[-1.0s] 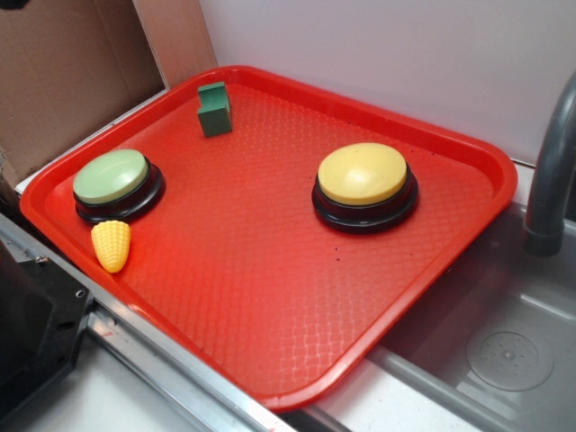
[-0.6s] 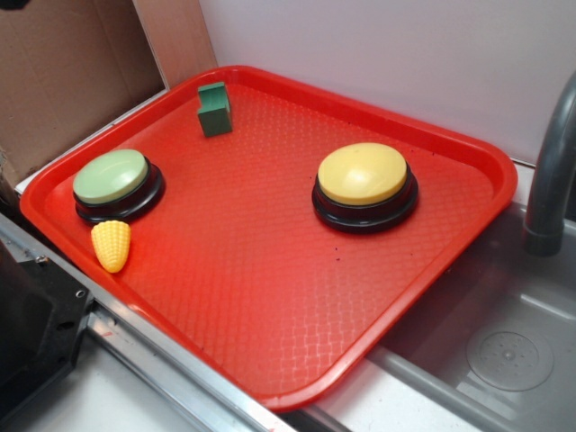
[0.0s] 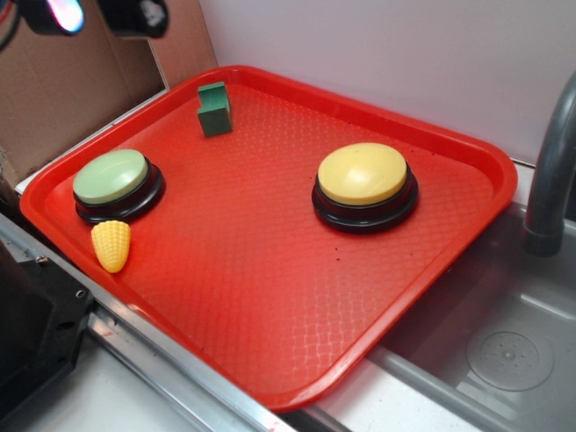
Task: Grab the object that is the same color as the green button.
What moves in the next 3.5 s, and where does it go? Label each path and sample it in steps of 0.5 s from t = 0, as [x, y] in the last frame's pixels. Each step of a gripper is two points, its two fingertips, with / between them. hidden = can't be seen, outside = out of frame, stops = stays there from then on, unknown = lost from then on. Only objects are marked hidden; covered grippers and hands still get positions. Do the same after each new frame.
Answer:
green wooden block: [215, 110] [215, 110] [215, 110] [217, 109] [218, 109] [219, 105] [231, 85] [236, 74]
robot's right gripper: [77, 32]/[145, 30] [143, 76]/[207, 55] [175, 98]/[230, 74] [195, 115]/[247, 96] [202, 124]/[248, 109] [196, 122]/[237, 111] [211, 98]/[259, 95] [209, 78]/[261, 80]

